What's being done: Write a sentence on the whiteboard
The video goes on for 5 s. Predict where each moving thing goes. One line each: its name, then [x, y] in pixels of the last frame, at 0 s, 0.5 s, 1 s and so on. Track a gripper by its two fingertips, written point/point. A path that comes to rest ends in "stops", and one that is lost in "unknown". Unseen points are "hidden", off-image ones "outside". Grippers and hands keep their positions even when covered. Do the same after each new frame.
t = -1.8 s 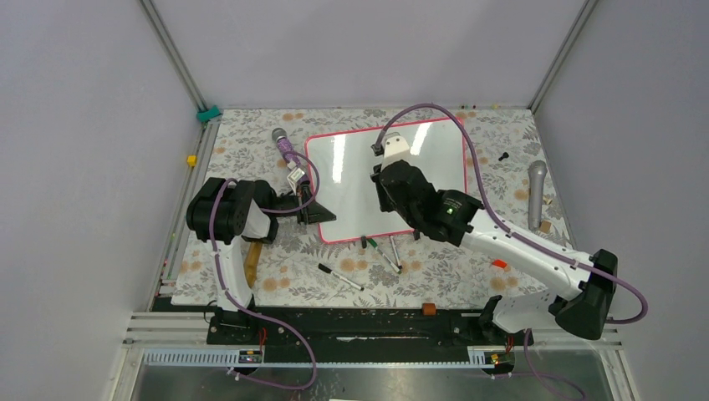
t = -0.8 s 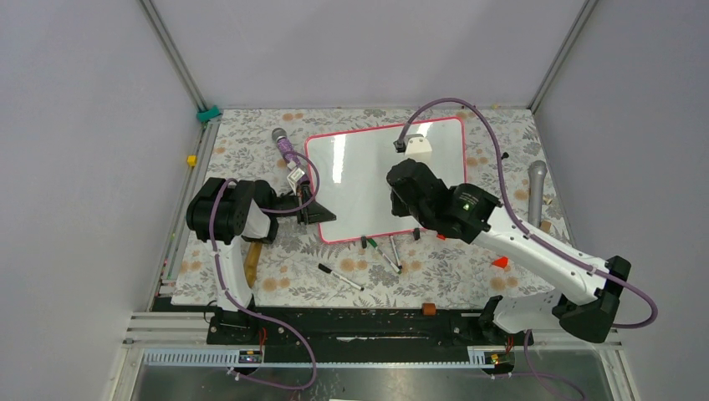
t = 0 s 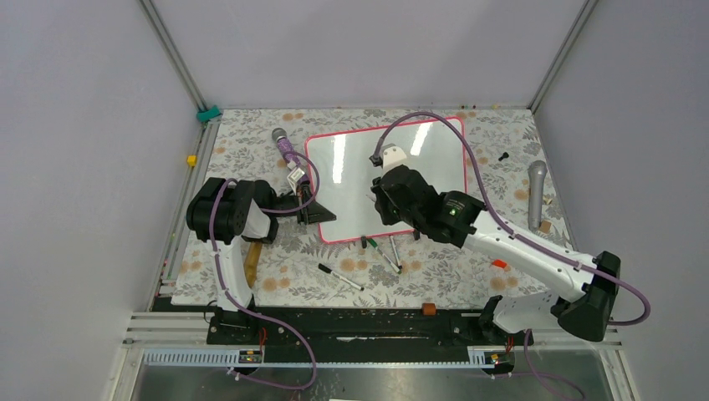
red marker: [378, 202] [377, 191] [377, 180] [375, 178] hidden hidden hidden hidden hidden hidden hidden
robot's right gripper: [377, 205]/[380, 204] [381, 190]/[384, 189] [379, 184]/[381, 183] [376, 182]/[378, 181] [373, 183]/[376, 181] [369, 180]/[372, 179] [361, 173]/[363, 172] [354, 163]/[356, 161] [359, 158]/[362, 157] [356, 159]/[358, 158] [353, 161]/[355, 160]

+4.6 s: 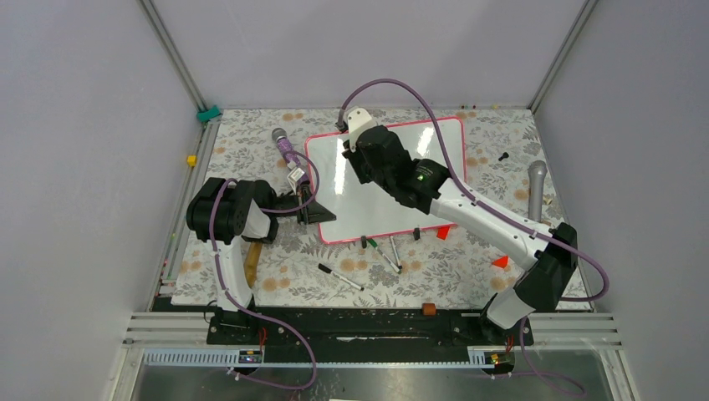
robot's right gripper: [355, 159]/[358, 158] [350, 163]/[352, 162] [335, 154]/[338, 152] [332, 156]/[334, 154] [331, 153]/[333, 152] [334, 155]/[336, 154] [336, 159]/[338, 158] [342, 165]/[344, 163] [343, 157]/[345, 155] stops

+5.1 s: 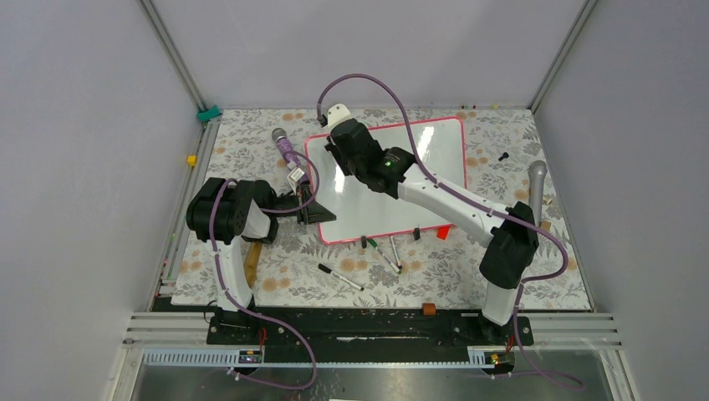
robot's right gripper: [345, 155]/[347, 153] [346, 155]/[348, 153] [345, 160]/[347, 159] [343, 163]/[345, 162] [345, 166]/[347, 165] [344, 173]/[346, 171] [347, 180]/[349, 178] [348, 170]/[350, 169] [356, 163]/[359, 162] stops

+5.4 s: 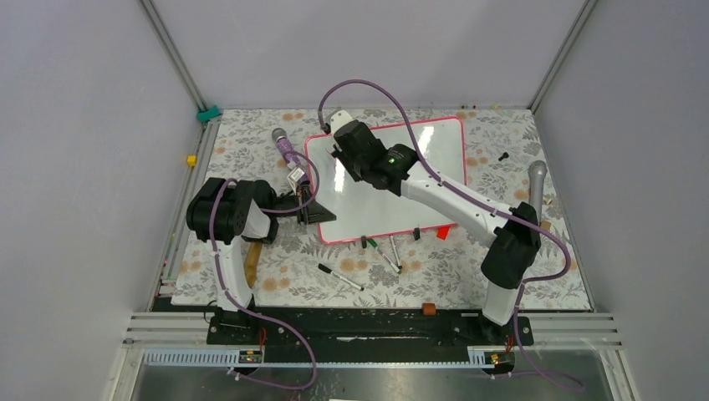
red marker: [341, 157] [341, 162] hidden hidden hidden hidden hidden hidden [340, 162] [351, 162] [365, 157]
robot's right gripper: [356, 163]/[358, 161] [357, 170]/[359, 169] [364, 169]/[366, 167] [363, 162]/[365, 160] [359, 160]/[361, 159] [354, 163]/[356, 161] [355, 166]/[357, 164] [356, 168]/[358, 166] [359, 171]/[361, 169] [365, 173]/[367, 172] [373, 158]/[376, 156]

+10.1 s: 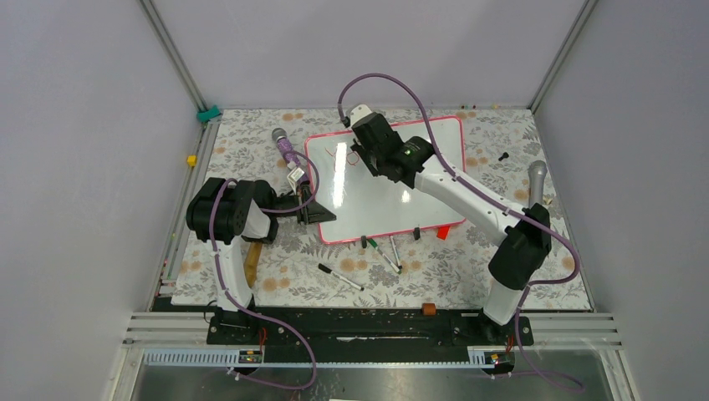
red marker: [359, 152] [361, 154] [368, 159] [380, 164] [380, 174] [377, 181] [374, 181] [372, 180] [371, 179] stops
robot's right gripper: [377, 159]/[379, 158] [379, 163]/[381, 161] [381, 166]/[384, 164] [383, 171]/[386, 170] [379, 184]/[382, 183] [376, 184]/[379, 183] [372, 185]/[375, 184] [371, 185]/[374, 183] [371, 184]/[373, 183] [370, 185]/[372, 183] [366, 187]/[368, 186]

